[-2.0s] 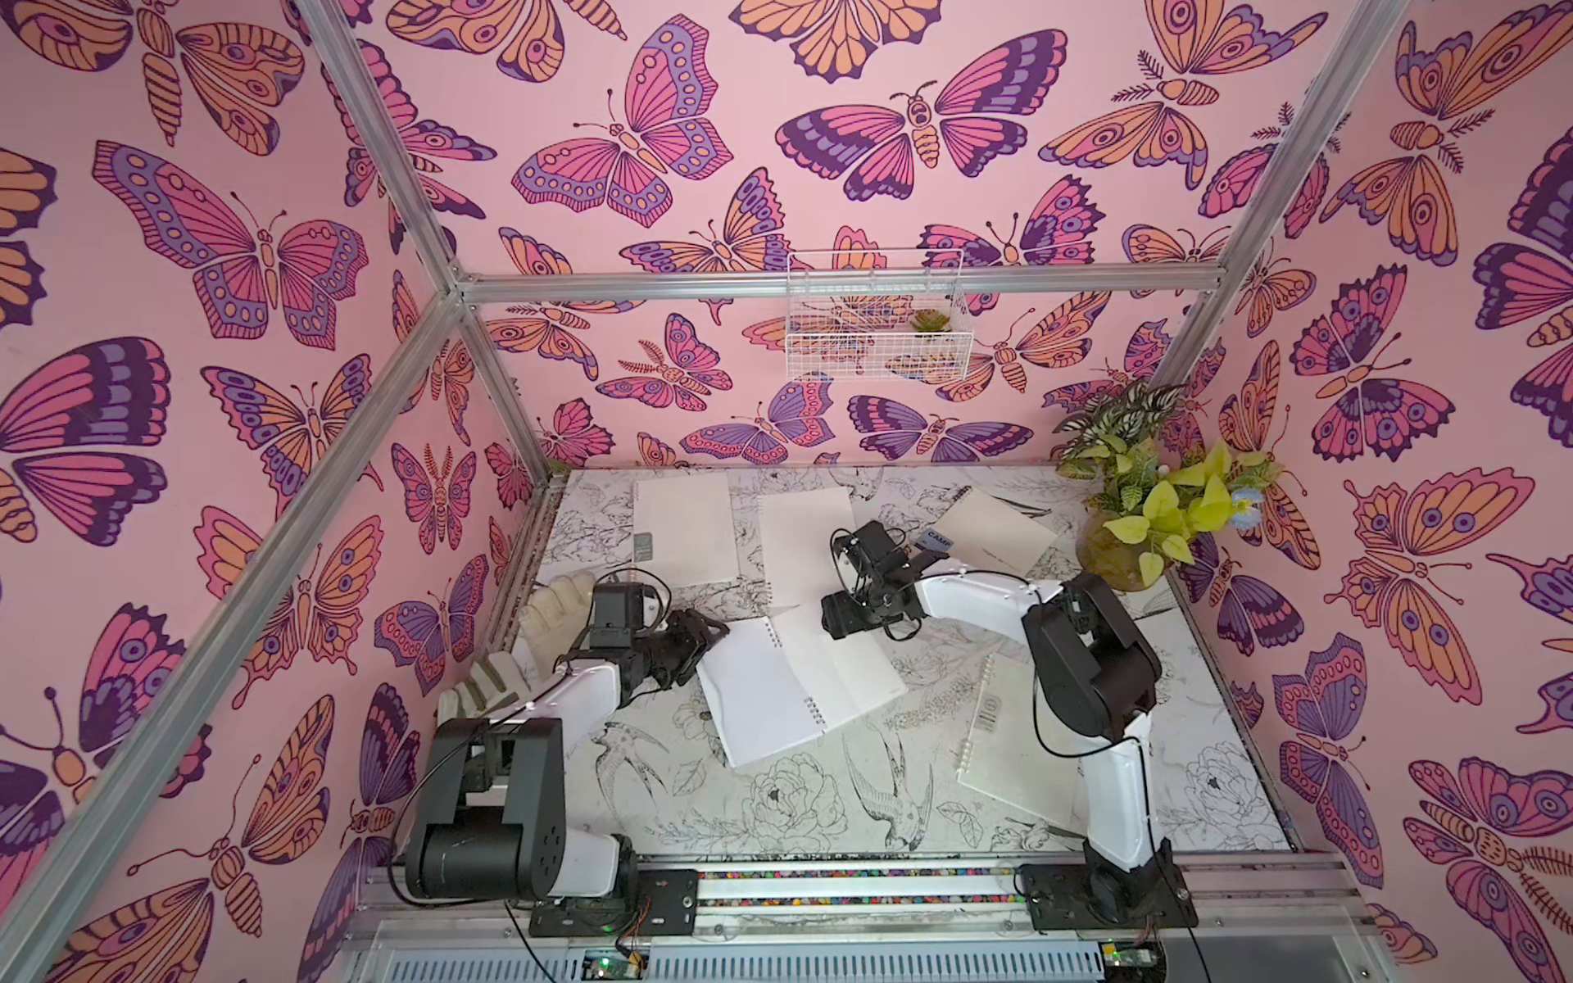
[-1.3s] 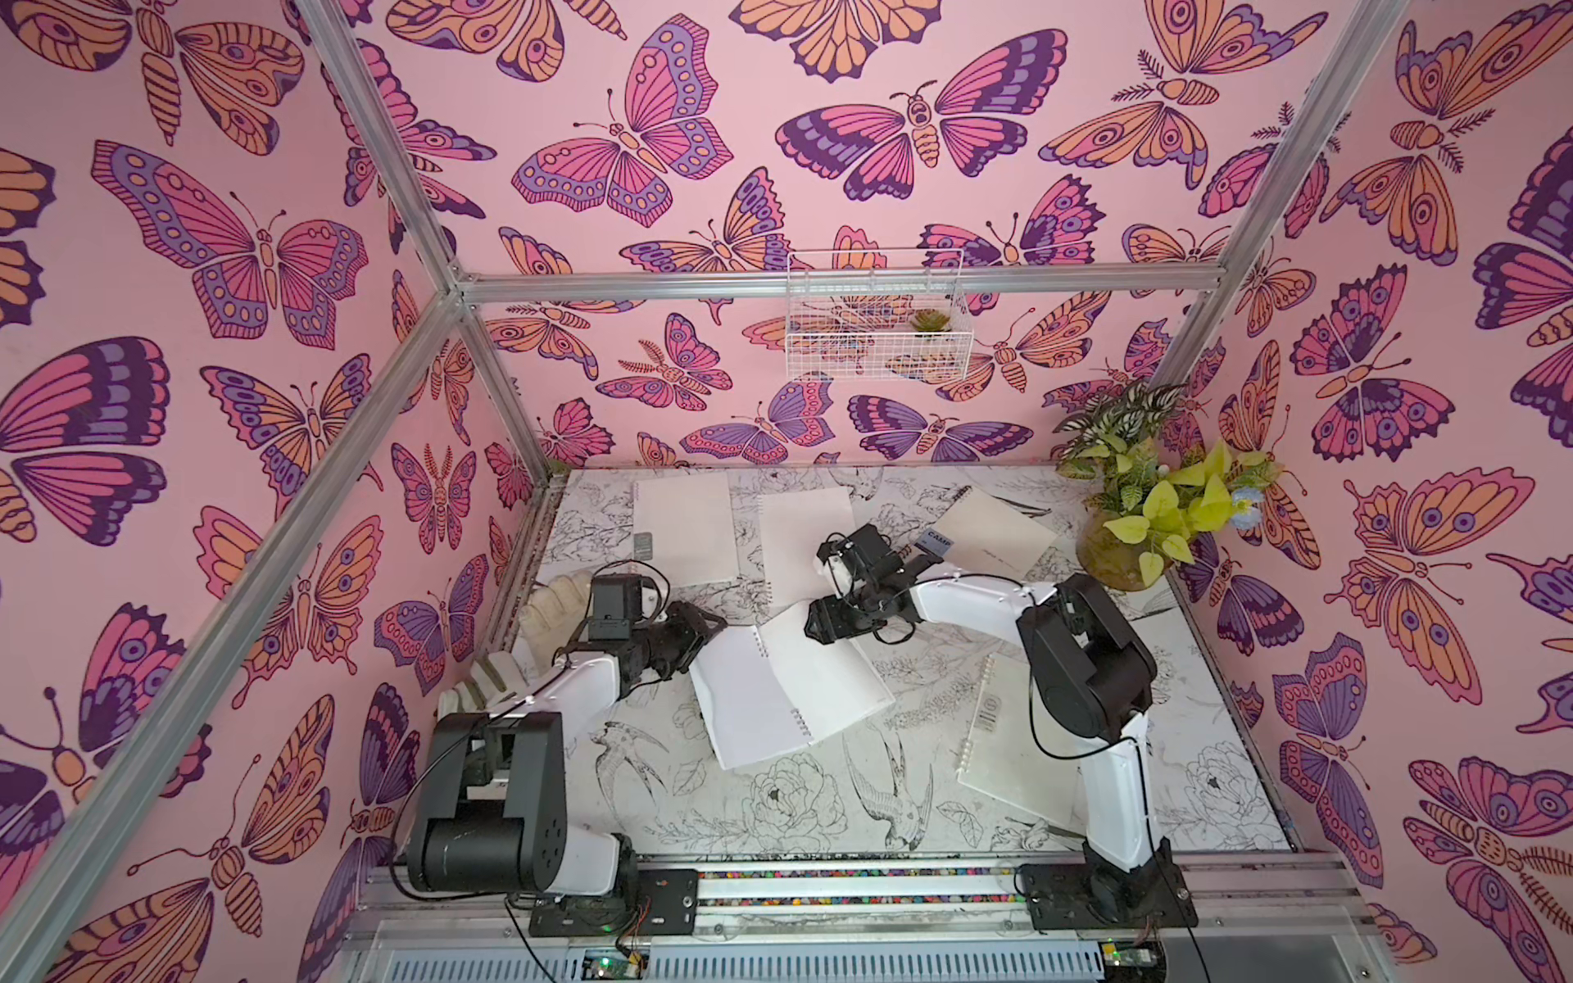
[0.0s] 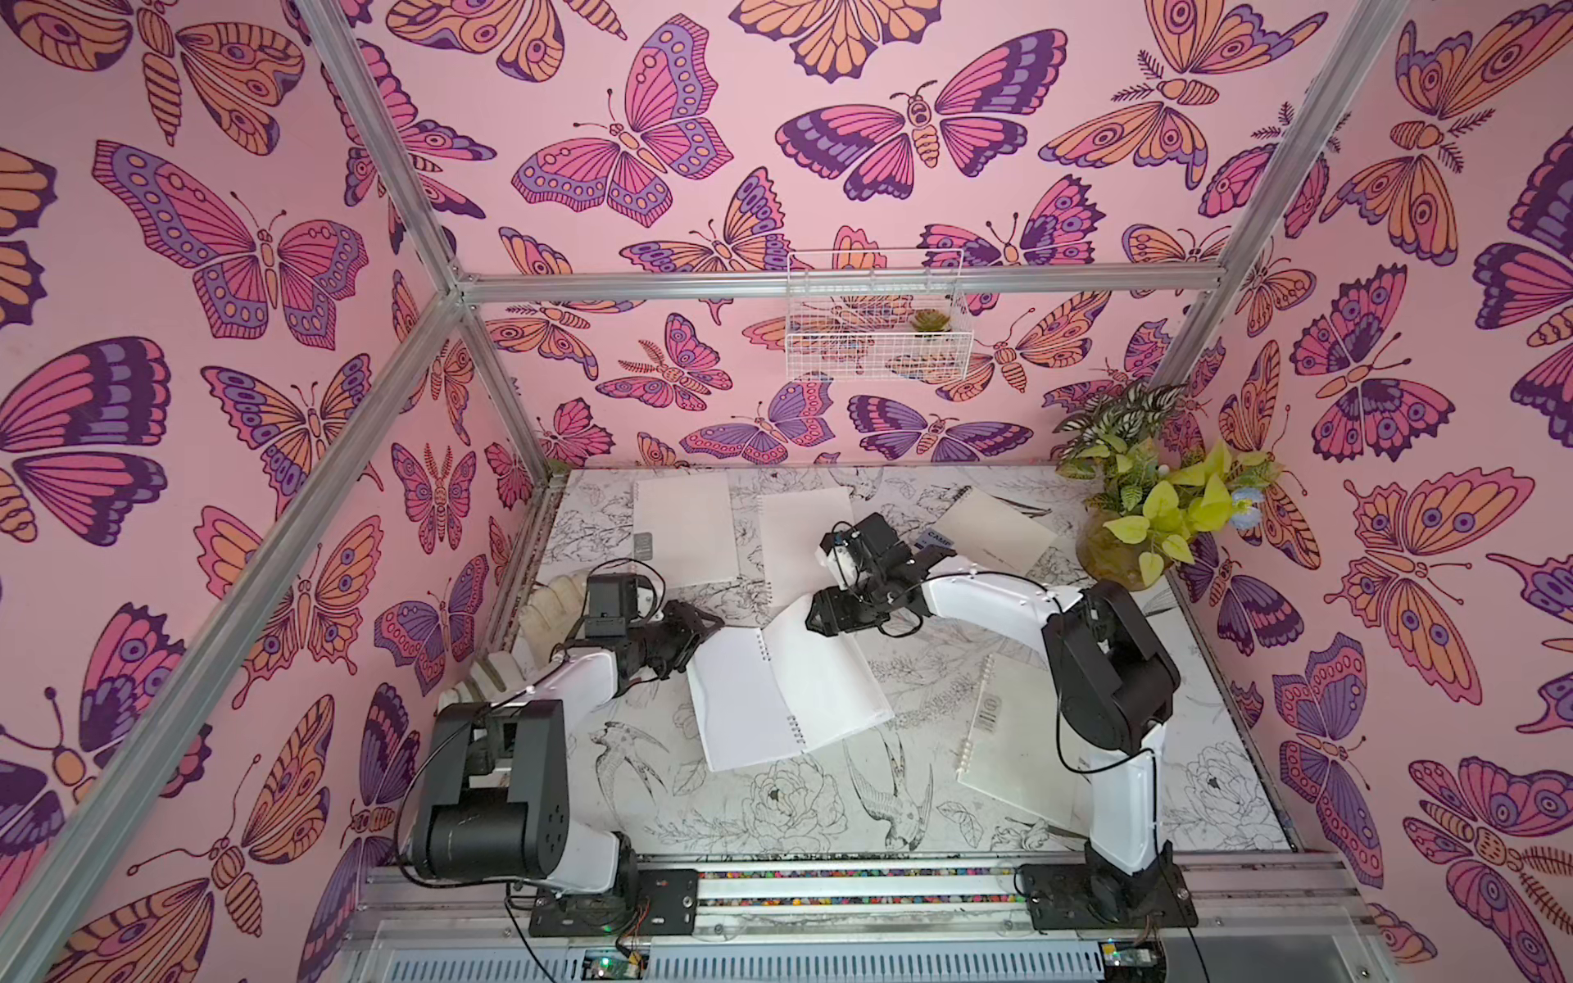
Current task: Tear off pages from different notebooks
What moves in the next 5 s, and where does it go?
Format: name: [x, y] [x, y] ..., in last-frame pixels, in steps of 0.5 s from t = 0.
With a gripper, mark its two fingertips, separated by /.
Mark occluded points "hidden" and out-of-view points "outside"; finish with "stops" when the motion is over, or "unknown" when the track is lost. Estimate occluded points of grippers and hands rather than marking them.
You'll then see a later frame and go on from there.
white notebook page: [823, 661] [817, 663] [807, 666] [804, 666] [806, 666] [808, 668] [802, 680] [793, 697] [795, 708] [801, 707] [816, 681]
robot's left gripper: [711, 640]/[723, 622] [710, 639]/[721, 622] [709, 640]/[721, 619] [711, 631]/[720, 614] [714, 623]/[719, 612] [715, 613]/[718, 608] [716, 606]/[716, 605] [703, 616]/[703, 615] stops
robot's right gripper: [807, 625]/[834, 620] [792, 629]/[818, 625] [771, 632]/[794, 634] [776, 632]/[798, 634] [777, 647]/[804, 645] [783, 647]/[787, 646] [776, 656]/[778, 654] [766, 687]/[766, 685] [756, 717]/[756, 715] [772, 709]/[779, 694] [783, 657]/[799, 655]

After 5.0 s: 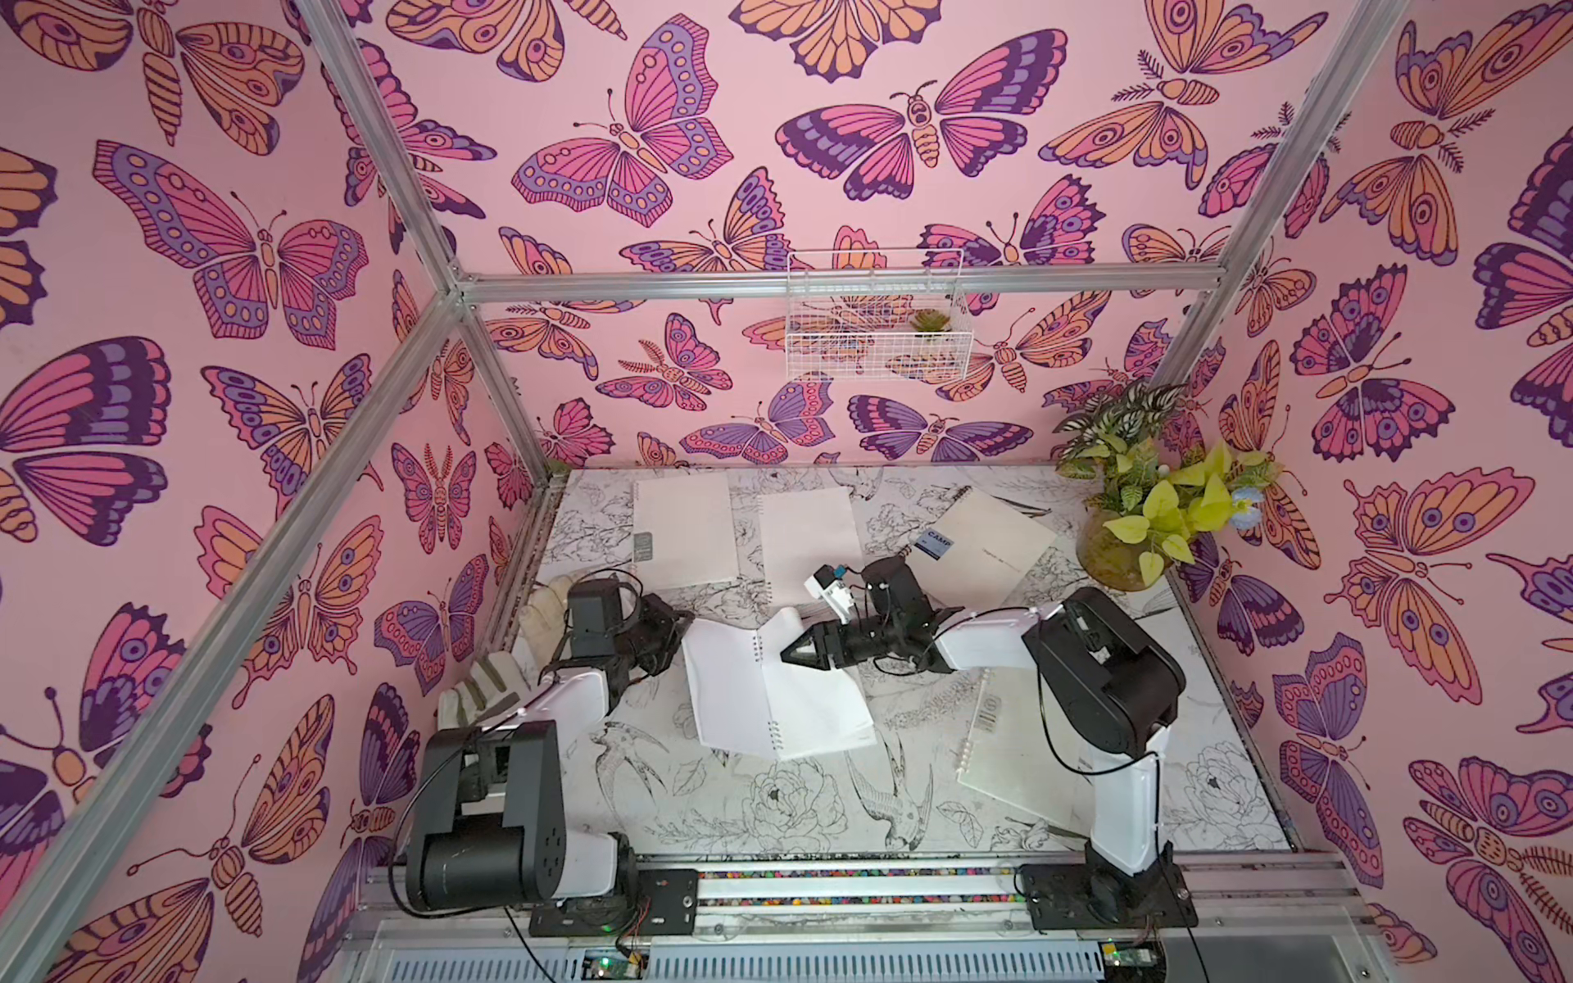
pale pink spiral notebook: [772, 688] [775, 686] [775, 693] [769, 709] [763, 724] [778, 706] [778, 699] [777, 696] [777, 684] [767, 673] [749, 667]
white notebook page: [816, 681] [815, 673] [811, 688] [794, 713] [788, 731] [812, 701] [808, 695] [793, 704] [791, 733] [804, 721] [819, 676]
robot's left gripper: [691, 617]/[692, 616] [693, 616]/[693, 614] [693, 616]/[693, 615] [689, 623]/[689, 622] [689, 634]/[690, 633] [698, 632]/[704, 615] [715, 649]/[717, 645] [709, 650]/[709, 648] [705, 652]/[706, 650] [699, 641]/[700, 640] [684, 631]/[685, 629]
robot's right gripper: [783, 657]/[799, 655] [797, 630]/[803, 630] [765, 679]/[765, 677] [753, 716]/[754, 714] [766, 728]/[766, 726] [787, 681]/[788, 679] [782, 672]/[783, 670] [755, 710]/[756, 708] [755, 733]/[756, 731] [772, 770]/[772, 768] [796, 755]/[797, 753]

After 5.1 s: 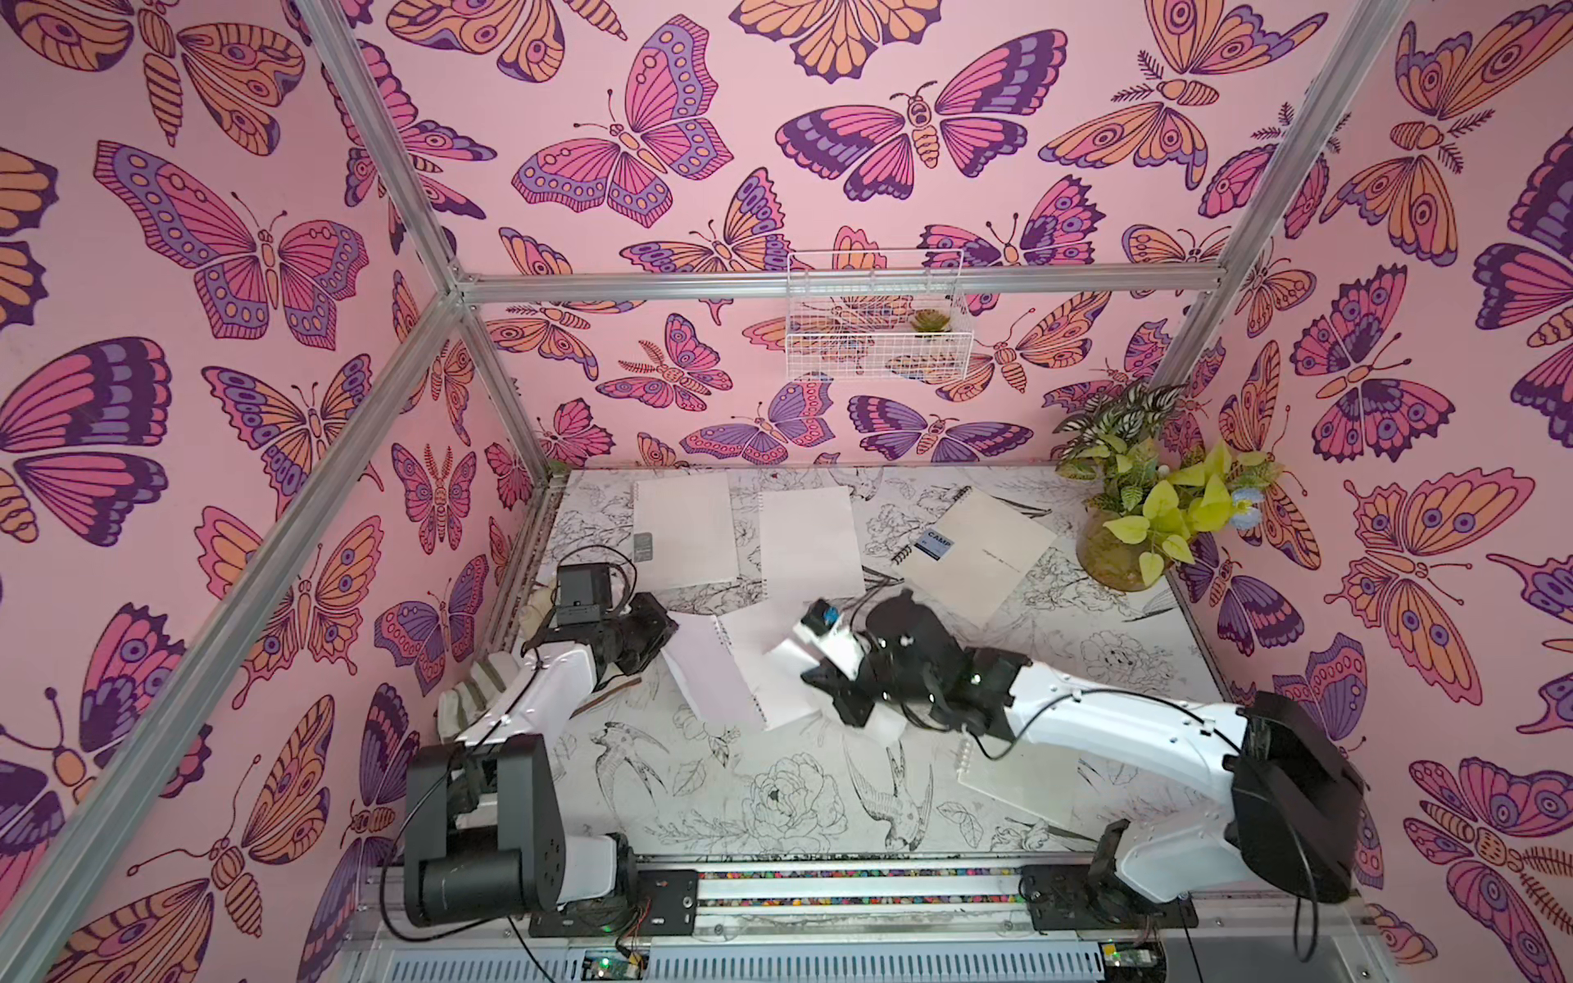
pale pink spiral notebook: [745, 666] [712, 680] stops
white notebook page: [823, 664] [818, 565] [820, 553] [823, 558] [807, 562] stops
pale green spiral notebook: [1027, 742] [1027, 742] [1027, 742] [1027, 742] [1027, 742] [1027, 742] [1027, 742] [1022, 739] [976, 732] [924, 740] [874, 705]
robot's left gripper: [674, 626]/[675, 625] [628, 630]/[631, 629] [654, 607]/[680, 600] [690, 588]/[732, 580] [702, 622]/[757, 605] [744, 679]/[801, 665] [699, 671]/[752, 646] [711, 659]/[766, 640] [774, 660]/[829, 649] [838, 699]/[888, 691] [824, 646]/[864, 630]
robot's right gripper: [803, 679]/[804, 677] [801, 532]/[805, 531] [821, 523]/[849, 519] [832, 535]/[868, 525] [821, 565]/[839, 560] [815, 559]/[858, 551] [1000, 649]/[1060, 673] [1021, 696]/[1078, 733] [926, 674]/[977, 700] [929, 702]/[963, 712] [896, 680]/[916, 686]

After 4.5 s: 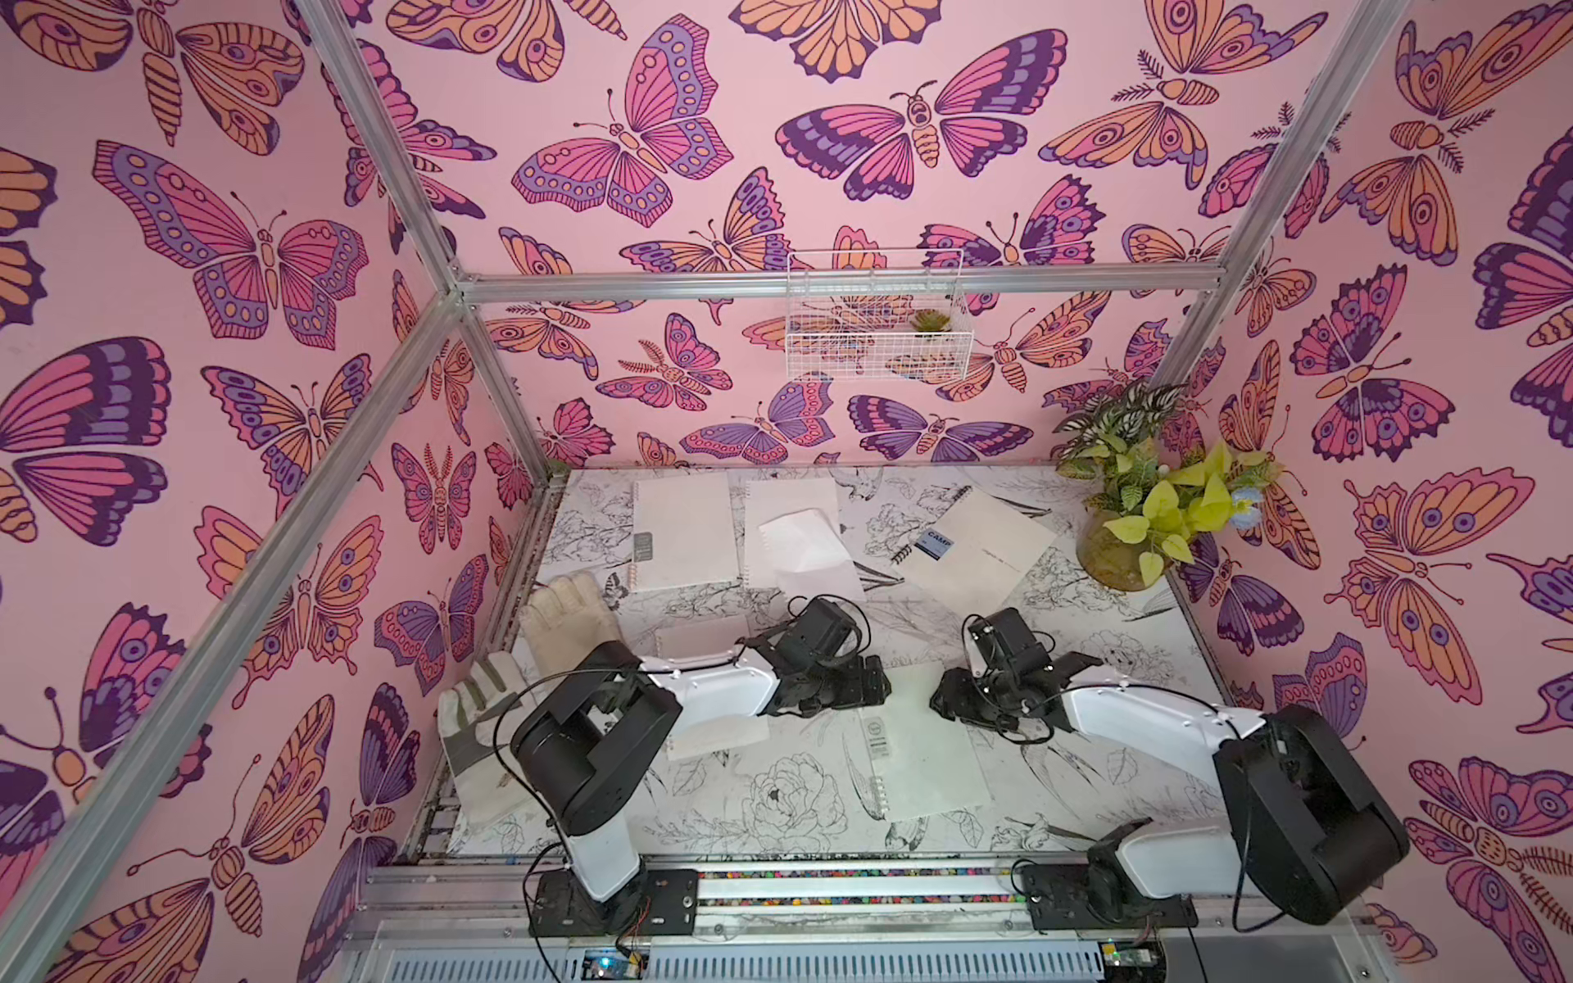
pale green spiral notebook: [922, 740] [870, 703] [843, 694] stops
robot's left gripper: [841, 697]/[890, 689] [819, 643]/[859, 626] [777, 661]/[824, 638] [779, 665]/[825, 641] [782, 666]/[827, 642] [783, 667]/[826, 640] [760, 673]/[792, 638] [749, 640]/[774, 604] [746, 637]/[770, 601] [740, 635]/[765, 598] [770, 671]/[808, 639]
robot's right gripper: [931, 705]/[960, 713] [892, 675]/[912, 682] [874, 672]/[888, 675] [871, 673]/[884, 675] [865, 665]/[879, 668] [854, 657]/[866, 658] [805, 633]/[820, 631] [765, 651]/[784, 645] [764, 655]/[778, 641] [802, 658]/[817, 655] [861, 680]/[889, 682]

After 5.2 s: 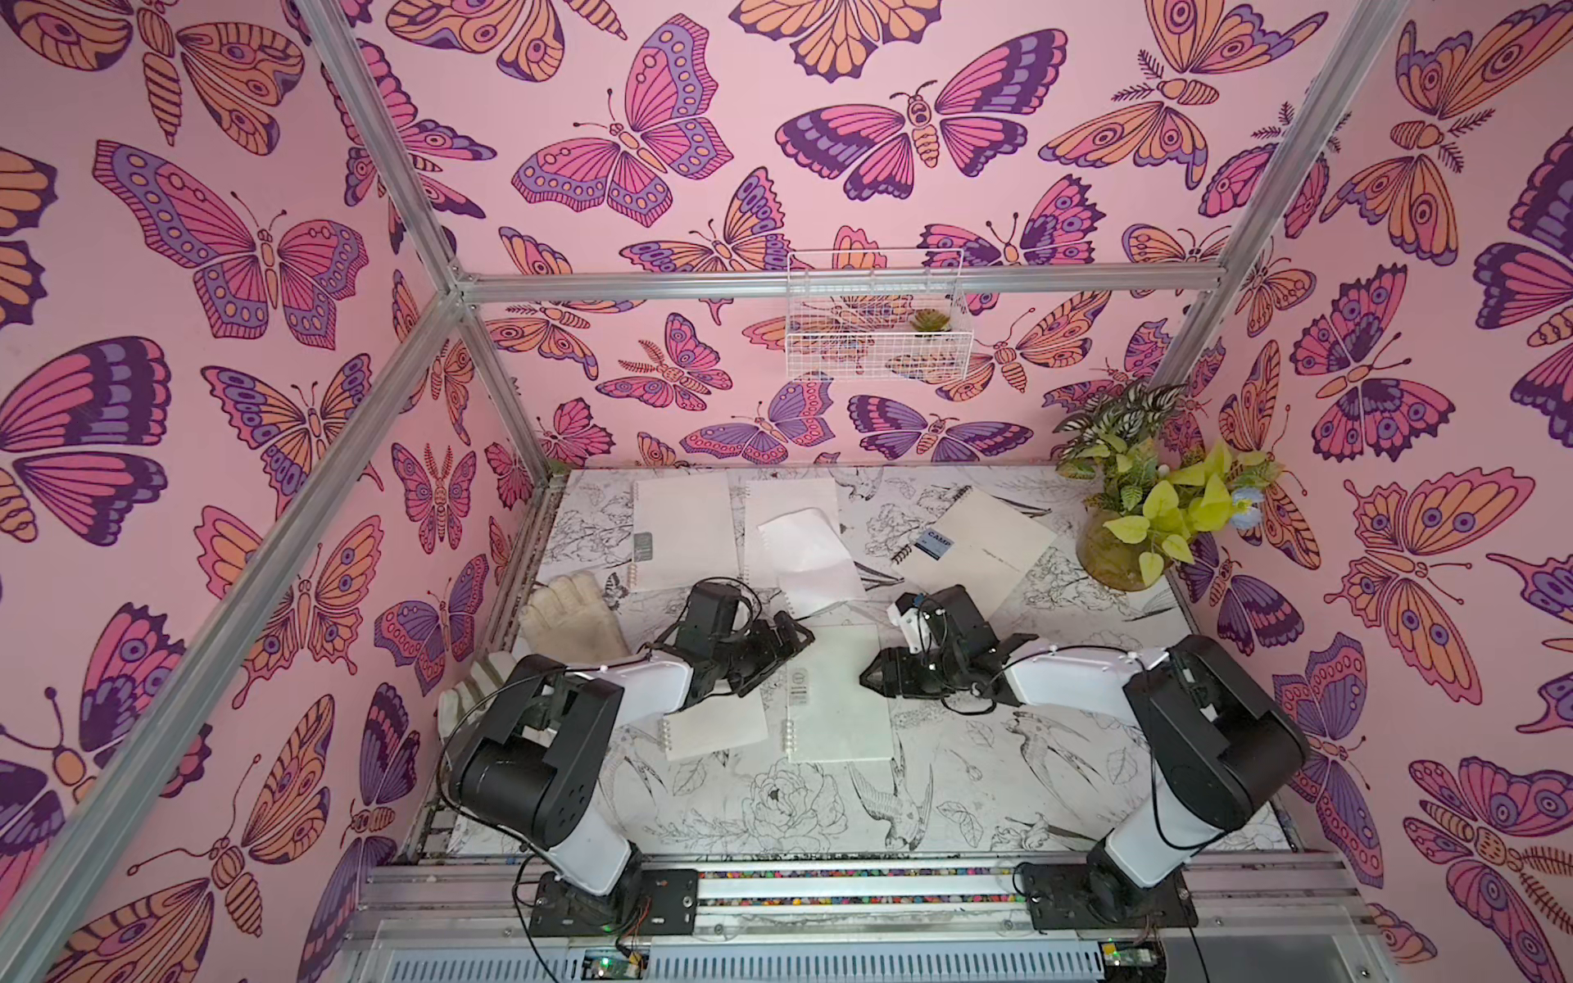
pale green spiral notebook: [838, 693] [823, 691] [823, 687] [817, 690] [797, 689] [786, 688] stops
robot's left gripper: [774, 669]/[812, 638] [774, 668]/[812, 637] [757, 663]/[794, 630] [737, 630]/[763, 595] [729, 621]/[749, 585] [723, 633]/[741, 599] [722, 645]/[736, 625] stops
robot's right gripper: [861, 681]/[886, 683] [851, 675]/[870, 676] [811, 664]/[829, 661] [743, 666]/[759, 659] [698, 702]/[707, 686] [845, 662]/[868, 659] [850, 667]/[870, 668] [835, 667]/[853, 666] [826, 675]/[844, 671] [825, 665]/[845, 659] [831, 662]/[851, 657]

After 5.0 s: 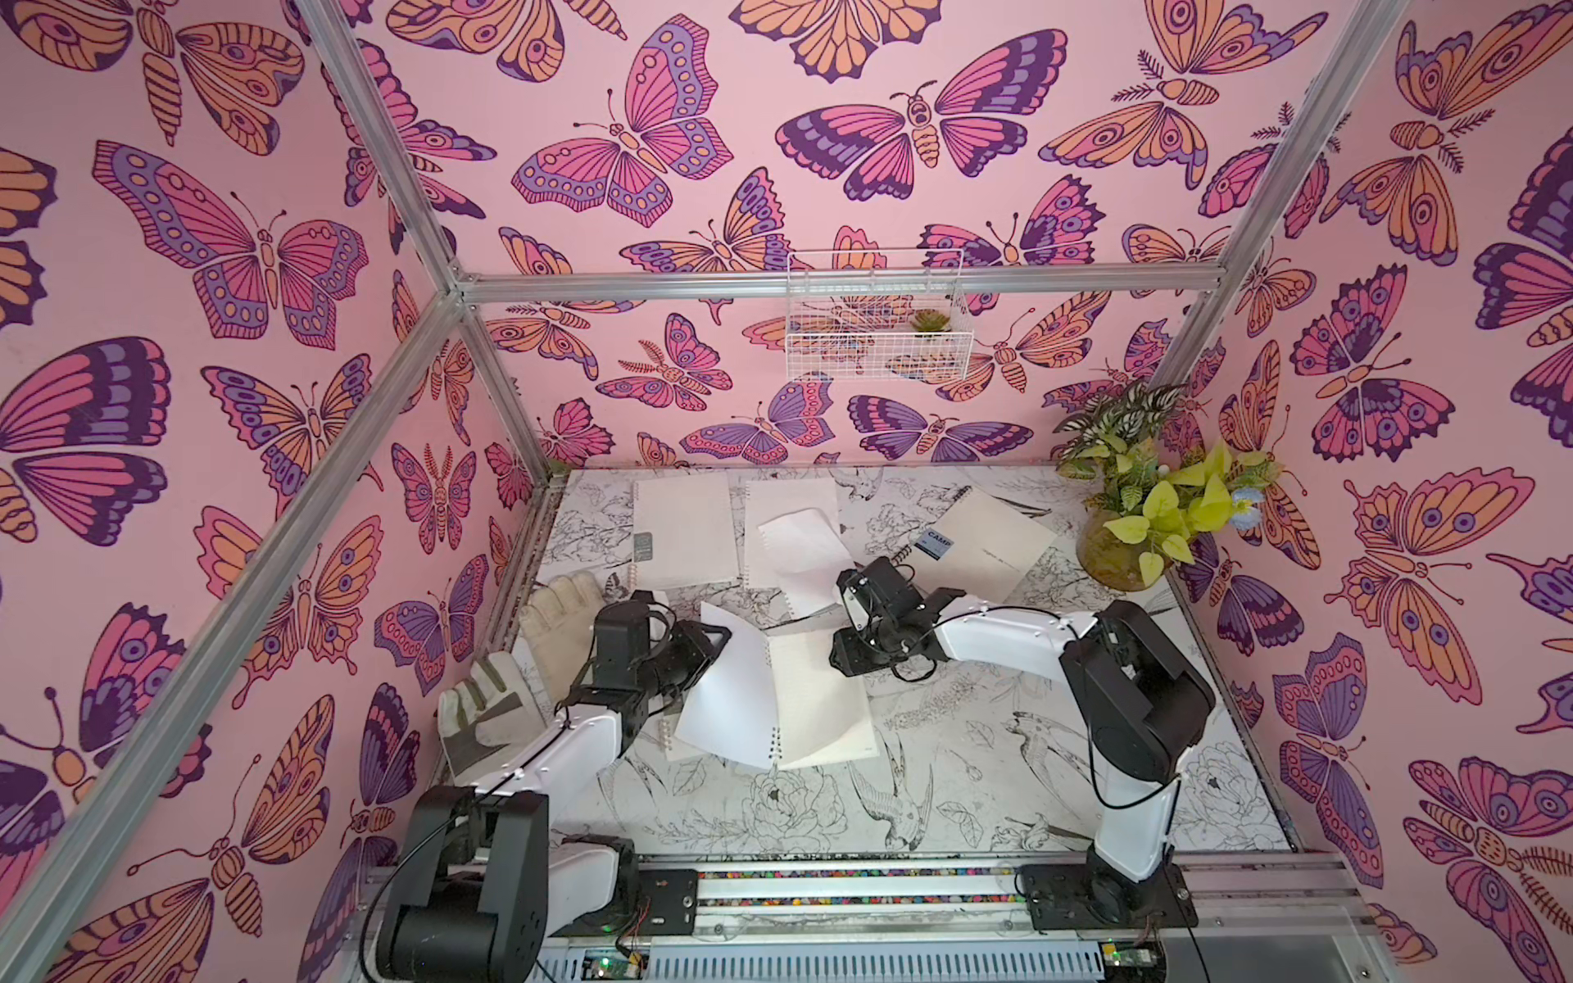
robot's right gripper: [831, 662]/[851, 657] [829, 669]/[846, 667] [813, 663]/[847, 644] [810, 659]/[840, 635] [811, 665]/[839, 642] [806, 688]/[826, 670] [847, 648]/[872, 640] [854, 649]/[879, 648] [842, 647]/[865, 645] [829, 660]/[854, 656] [826, 657]/[853, 653]

